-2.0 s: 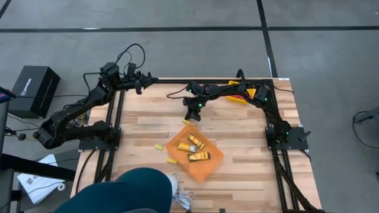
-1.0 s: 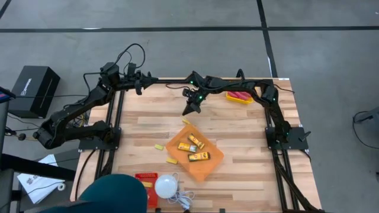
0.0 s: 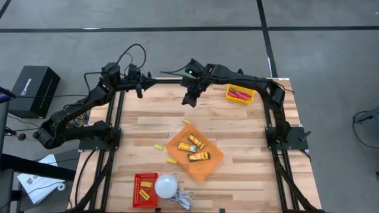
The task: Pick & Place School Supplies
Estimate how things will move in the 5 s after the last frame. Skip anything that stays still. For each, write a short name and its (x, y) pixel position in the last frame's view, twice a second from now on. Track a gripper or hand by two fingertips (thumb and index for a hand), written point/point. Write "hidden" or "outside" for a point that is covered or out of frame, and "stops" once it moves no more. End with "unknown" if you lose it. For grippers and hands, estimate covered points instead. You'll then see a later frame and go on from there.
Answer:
small yellow eraser: (186, 122) (186, 122) (186, 122) hidden hidden hidden (185, 118) (177, 114) (161, 128) (153, 154) (147, 169)
robot's left gripper: (158, 81)/(158, 81) (156, 81)/(156, 81) (152, 81)/(152, 82) (152, 82)/(152, 82) (152, 84)/(152, 84) (152, 84)/(152, 84) (152, 84)/(152, 84) (151, 84)/(152, 84) (148, 80)/(148, 80) (138, 73)/(139, 73) (139, 75)/(139, 75)
robot's right gripper: (182, 104)/(183, 101) (185, 115)/(188, 112) (182, 115)/(185, 113) (182, 122)/(184, 119) (183, 126)/(185, 123) (185, 122)/(185, 121) (182, 119)/(182, 119) (174, 116)/(174, 115) (159, 127)/(159, 127) (151, 155)/(150, 154) (146, 174)/(146, 173)

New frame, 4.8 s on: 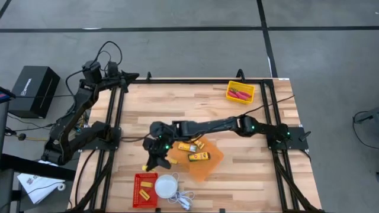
small yellow eraser: (149, 169) (145, 167) (143, 132) (147, 99) (147, 77) (149, 72) (151, 68) (151, 68) (149, 69) (148, 70) (147, 71)
robot's left gripper: (139, 75)/(139, 75) (141, 78)/(141, 78) (141, 84)/(141, 85) (141, 85)/(141, 85) (144, 78)/(144, 79) (151, 78)/(151, 79) (151, 76)/(148, 79) (150, 71)/(148, 74) stops
robot's right gripper: (146, 171)/(146, 170) (142, 167)/(142, 167) (140, 130)/(140, 130) (143, 97)/(143, 97) (144, 76)/(144, 75) (146, 70)/(146, 70) (151, 63)/(150, 63) (149, 67)/(149, 67) (147, 68)/(147, 68) (146, 67)/(146, 67) (144, 71)/(144, 70)

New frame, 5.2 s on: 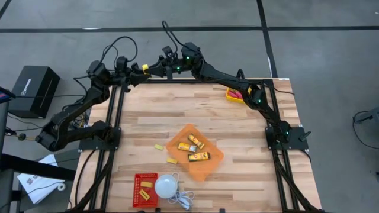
small yellow eraser: (146, 71) (146, 70) (143, 67) (147, 80) (152, 102) (155, 138) (146, 166) (145, 179) (147, 185) (150, 189) (150, 189)
robot's left gripper: (151, 72)/(150, 75) (151, 73)/(150, 73) (148, 71)/(148, 72) (143, 81)/(143, 82) (157, 106)/(157, 107) (156, 143)/(156, 144) (144, 172)/(144, 173) (144, 184)/(144, 184) (142, 189)/(143, 192) (149, 178)/(149, 181) (165, 125)/(165, 127)
robot's right gripper: (144, 71)/(144, 71) (144, 71)/(144, 70) (148, 64)/(147, 62) (158, 52)/(156, 51) (169, 51)/(166, 51) (169, 53)/(166, 52) (166, 60)/(163, 59) (159, 72)/(155, 70) (159, 73)/(155, 71) (161, 62)/(156, 60) (165, 51)/(161, 49)

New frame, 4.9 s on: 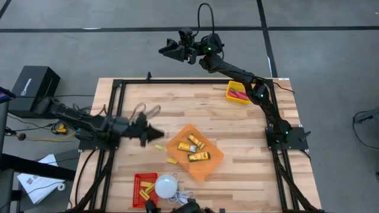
robot's left gripper: (164, 134)/(164, 137) (162, 100)/(164, 101) (162, 113)/(163, 116) (163, 115)/(164, 119) (162, 119)/(163, 123) (157, 134)/(157, 138) (154, 142)/(153, 147) (158, 141)/(157, 146) (157, 143)/(156, 148) (158, 146)/(157, 151) (159, 146)/(158, 151)
robot's right gripper: (164, 53)/(160, 51) (170, 42)/(166, 39) (175, 38)/(170, 36) (172, 37)/(169, 37) (180, 34)/(178, 33) (189, 33)/(187, 32) (188, 35)/(186, 33) stops

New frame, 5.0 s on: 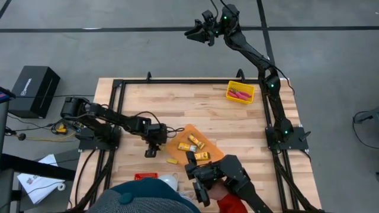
operator's hand: (205, 190)/(210, 179) (208, 187)/(212, 176) (208, 186)/(213, 176) (209, 186)/(213, 175) (209, 186)/(213, 175) (208, 186)/(213, 176) (209, 186)/(214, 175) (210, 185)/(215, 174) (211, 184)/(216, 174) (205, 189)/(210, 178) (203, 193)/(207, 182)
robot's left gripper: (159, 146)/(158, 151) (157, 149)/(157, 152) (157, 149)/(157, 149) (156, 149)/(156, 149) (157, 150)/(157, 150) (160, 146)/(161, 152) (161, 148)/(163, 154) (164, 150)/(164, 150) (159, 153)/(159, 153) (154, 160)/(154, 160) (160, 142)/(160, 142)

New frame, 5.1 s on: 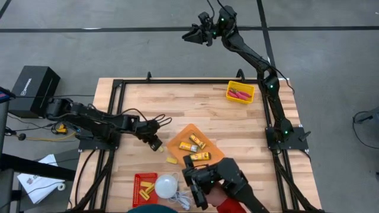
operator's hand: (203, 193)/(207, 182) (204, 192)/(209, 181) (205, 191)/(210, 180) (206, 190)/(211, 178) (208, 188)/(212, 177) outside outside (209, 186)/(214, 176) (207, 188)/(212, 177) (206, 191)/(210, 180) (205, 192)/(209, 180)
robot's left gripper: (159, 143)/(159, 143) (159, 147)/(159, 147) (159, 151)/(159, 151) (158, 152)/(158, 152) (158, 153)/(158, 153) (154, 158)/(154, 158) (151, 160)/(151, 160) (152, 142)/(153, 143) (158, 133)/(157, 140) (158, 139)/(155, 147) (158, 143)/(155, 150)

